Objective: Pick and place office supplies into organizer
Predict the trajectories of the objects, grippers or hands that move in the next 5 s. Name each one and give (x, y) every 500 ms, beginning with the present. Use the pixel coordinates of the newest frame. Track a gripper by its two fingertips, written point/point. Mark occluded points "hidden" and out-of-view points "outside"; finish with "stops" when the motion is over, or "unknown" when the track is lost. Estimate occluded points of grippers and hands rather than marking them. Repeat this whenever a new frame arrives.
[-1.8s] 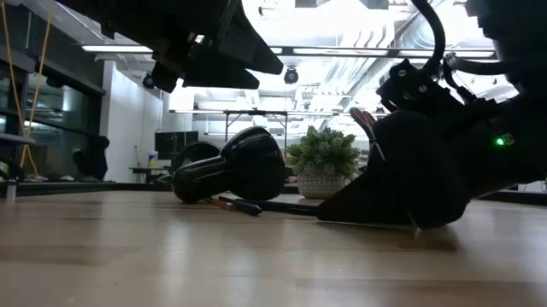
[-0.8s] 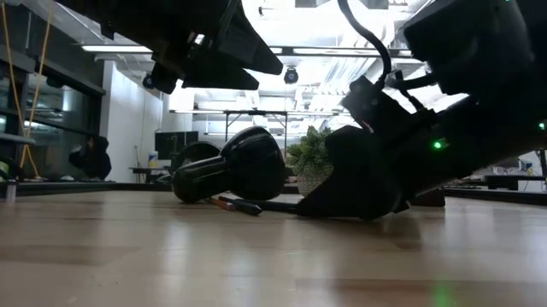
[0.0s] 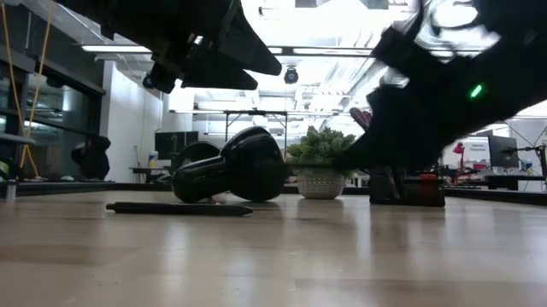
dark blue pen: (311, 167) (348, 41) hidden hidden hidden hidden hidden hidden (344, 33) (354, 49) (364, 65)
robot's left gripper: (261, 69)/(282, 55) (260, 57)/(283, 41) outside outside outside outside outside outside outside (324, 5)/(325, 2) (355, 27)/(355, 26)
robot's right gripper: (336, 165)/(338, 164) (384, 40)/(387, 41) outside outside outside outside outside outside outside (418, 37)/(418, 37) (440, 74)/(440, 74)

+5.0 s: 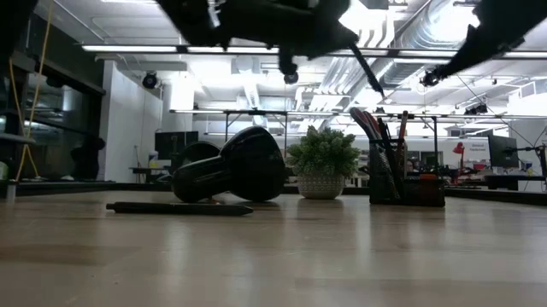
dark blue pen: (364, 65) (385, 92) (381, 125) (388, 164) stops
robot's left gripper: (355, 27)/(355, 26) (386, 56)/(387, 56) (378, 82)/(380, 81) (379, 83)/(386, 79) (384, 67)/(398, 62) (405, 46)/(416, 45) (373, 54)/(381, 55) (306, 108)/(311, 112) (205, 115)/(207, 117) (155, 143)/(151, 143) (114, 175)/(108, 176)
robot's right gripper: (440, 74)/(440, 74) (449, 106)/(449, 106) (448, 108)/(448, 108) (449, 109)/(449, 109) (449, 109)/(449, 109) (434, 84)/(434, 84) (422, 107)/(422, 107) (409, 114)/(409, 114) (397, 114)/(397, 114) (395, 111)/(395, 111) (395, 108)/(395, 108)

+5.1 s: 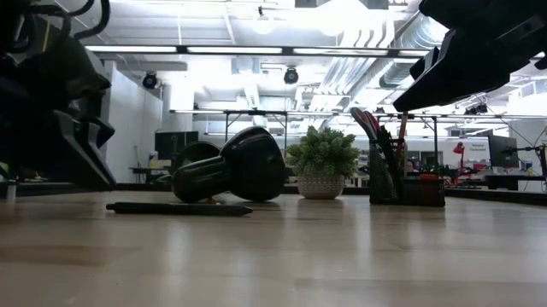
black click pen: (179, 208) (179, 208) (179, 208) (179, 208) (179, 208) (179, 208) (180, 208) (180, 208) (185, 205) (205, 179) (257, 106)
robot's left gripper: (112, 174)/(106, 174) (102, 182)/(95, 181) (107, 182)/(102, 182) (105, 197)/(99, 197) (106, 197)/(97, 197) (116, 191)/(100, 193) (128, 196)/(112, 199) (167, 196)/(153, 199) (183, 199)/(180, 200) (194, 172)/(194, 172) (254, 91)/(253, 90)
robot's right gripper: (395, 107)/(395, 107) (393, 104)/(393, 104) (392, 102)/(392, 102) (392, 102)/(392, 102) (392, 102)/(392, 102) (392, 101)/(392, 101) (390, 97)/(390, 97) (390, 97)/(390, 97) (391, 97)/(391, 97) (390, 97)/(390, 97) (377, 70)/(377, 70)

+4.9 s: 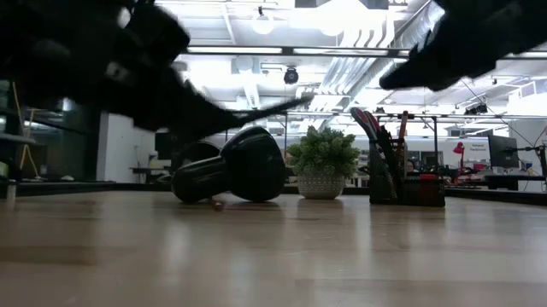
black click pen: (249, 117) (291, 61) (311, 19) (312, 10) hidden hidden hidden hidden hidden (325, 5) (339, 31)
robot's left gripper: (240, 109)/(240, 108) (281, 53)/(281, 53) (300, 8)/(301, 7) outside outside outside outside outside outside outside outside
robot's right gripper: (382, 86)/(382, 86) (365, 20)/(361, 24) outside/(371, 1) (439, 40)/(435, 42) outside outside outside outside outside outside (349, 8)/(349, 10)

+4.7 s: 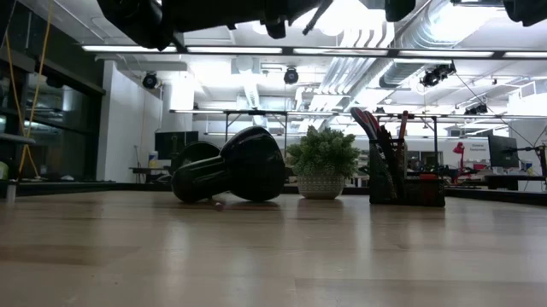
black click pen: (325, 5) (349, 48) (373, 90) (393, 128) (394, 147) (395, 165) stops
robot's left gripper: outside (341, 5)/outside (342, 10)/outside (342, 13)/(348, 1) (342, 13)/(348, 1) (342, 18)/(348, 7) (338, 29)/(344, 19) (292, 71)/(304, 59) (241, 94)/(253, 86) (219, 125)/(235, 112) (203, 173)/(214, 168)
robot's right gripper: outside (365, 31)/(366, 31) (388, 79)/(390, 79) (384, 102)/(385, 103) (382, 115)/(387, 118) (379, 104)/(386, 107) (381, 72)/(383, 80) (377, 71)/(380, 80) (359, 96)/(367, 107) (318, 100)/(326, 105) (319, 104)/(328, 109)

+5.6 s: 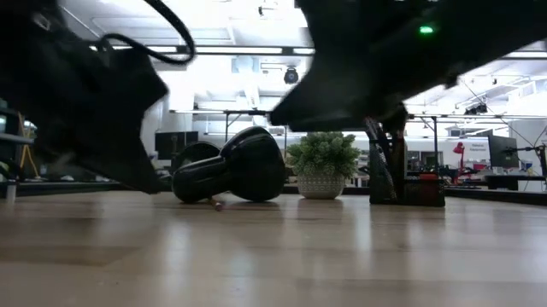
orange pencil: (213, 203) (213, 203) (213, 203) (213, 203) (213, 203) (214, 203) (254, 207) (370, 213) (438, 214) stops
black desk lamp: (229, 166) (229, 166) (229, 166) (229, 166) (229, 166) (191, 165) (168, 165) stops
robot's left gripper: (161, 177)/(164, 177) (123, 160)/(124, 160) stops
robot's right gripper: (276, 120)/(289, 126) (223, 145)/(240, 149) (217, 189)/(236, 194) (212, 192)/(233, 197) (207, 213)/(226, 217) (247, 239)/(249, 239) (305, 247)/(306, 247) (420, 176)/(420, 176) (466, 155)/(466, 155) (544, 139)/(544, 138) outside

